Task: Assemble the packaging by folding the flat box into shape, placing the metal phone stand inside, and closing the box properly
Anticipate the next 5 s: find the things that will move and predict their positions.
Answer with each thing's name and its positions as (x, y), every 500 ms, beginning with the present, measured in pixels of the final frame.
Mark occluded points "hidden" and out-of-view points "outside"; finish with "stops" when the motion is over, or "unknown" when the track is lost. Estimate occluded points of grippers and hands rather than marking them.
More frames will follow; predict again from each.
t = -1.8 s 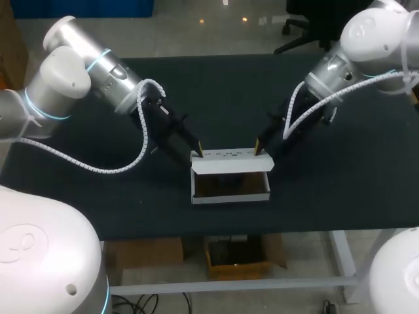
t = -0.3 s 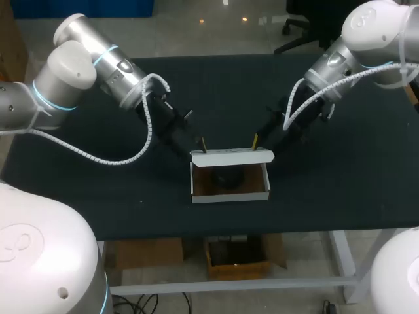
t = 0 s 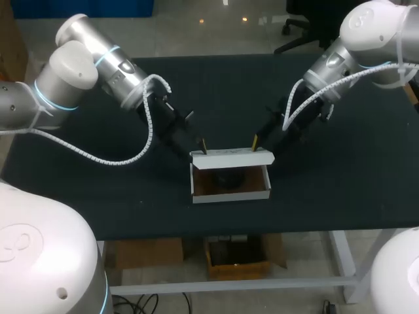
robot's left gripper: (198, 154) (197, 158) (197, 162) (197, 163) (197, 162) (196, 162) (195, 161) (197, 159) (193, 162) (184, 160) (185, 157)

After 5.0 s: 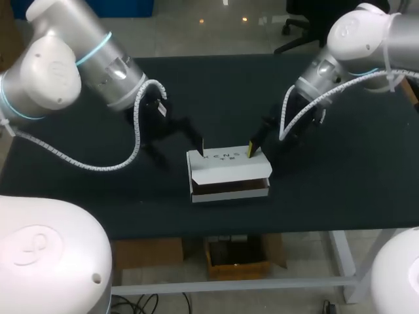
robot's left gripper: (185, 157) (189, 155) (191, 154) (191, 155) (191, 155) (191, 156) (194, 156) (203, 153) (213, 159) (216, 159) (215, 163)

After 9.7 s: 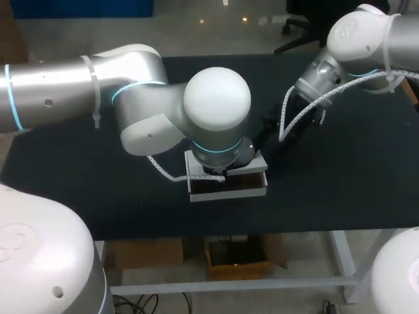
robot's left gripper: (216, 168) (216, 171) (215, 173) (215, 176) stops
robot's right gripper: (261, 160) (261, 161) (262, 161) (262, 160) (262, 161) (266, 161) (267, 164) (261, 168) (261, 172) stops

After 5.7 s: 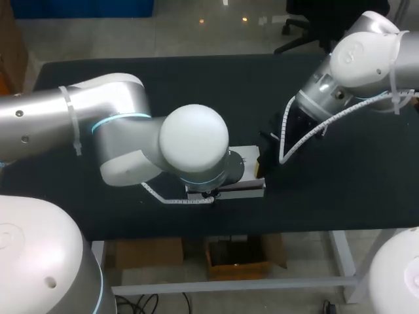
robot's left gripper: (209, 180) (204, 175) (197, 171) (197, 172) (196, 174) (196, 176) (196, 178) (198, 177) (197, 179) (203, 176) (210, 185)
robot's right gripper: (261, 174) (260, 173) (260, 173) (260, 173) (261, 174) (261, 177) (261, 181) (260, 177) (260, 183) (264, 171) (287, 156)

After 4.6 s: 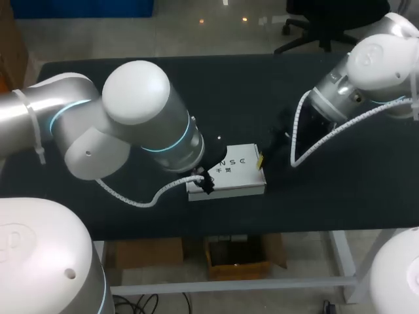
white cardboard box: (225, 173) (224, 173) (224, 173) (224, 173) (224, 172) (223, 169) (221, 166) (219, 158) (216, 143) (212, 128) (211, 112)
robot's left gripper: (204, 177) (214, 189) (233, 200) (237, 202) (238, 210) (232, 203) (227, 192) (222, 179) (217, 162) (214, 144) (213, 127)
robot's right gripper: (267, 168) (294, 154) (324, 151) (330, 148) (344, 143) (343, 132) (343, 132) (342, 128) (344, 118) (343, 115) (343, 115)

